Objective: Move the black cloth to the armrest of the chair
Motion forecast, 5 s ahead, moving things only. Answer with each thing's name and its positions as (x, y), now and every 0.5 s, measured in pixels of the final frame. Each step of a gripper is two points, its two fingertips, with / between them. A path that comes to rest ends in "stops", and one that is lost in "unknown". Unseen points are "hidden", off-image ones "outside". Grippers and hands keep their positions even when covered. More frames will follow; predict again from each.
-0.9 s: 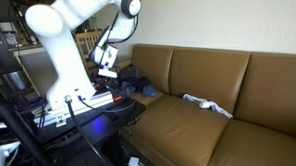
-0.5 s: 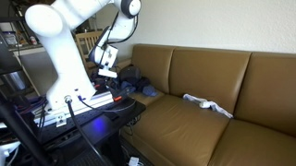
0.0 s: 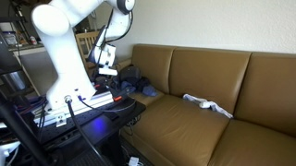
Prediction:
black cloth: (136, 83) (136, 83) (136, 83) (136, 83) (136, 83) (136, 83) (136, 83) (136, 84) (136, 83) (135, 80) (124, 71)
gripper: (105, 81)/(95, 81) (114, 73)/(105, 74) (119, 74)/(110, 75) (133, 68)/(125, 71) (131, 78)/(122, 81) (133, 76)/(125, 80) (134, 79)/(127, 82) (132, 81)/(129, 82) (129, 82)/(128, 82) (129, 73)/(129, 73) (119, 50)/(118, 50)

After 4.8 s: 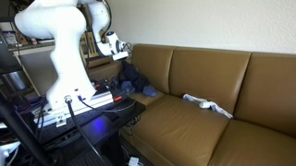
black cloth: (133, 77) (111, 61) (103, 53) (103, 52) (105, 52) (104, 53) (103, 56) (102, 62) (101, 66) stops
gripper: (124, 62)/(124, 62) (106, 34)/(106, 34) (100, 33)/(99, 33) (91, 21)/(90, 21) (97, 28)/(97, 29) (96, 30)/(96, 30) (97, 31)/(97, 31) (99, 46)/(99, 46) (105, 57)/(103, 58) (111, 57)/(106, 59) (115, 58)/(108, 60)

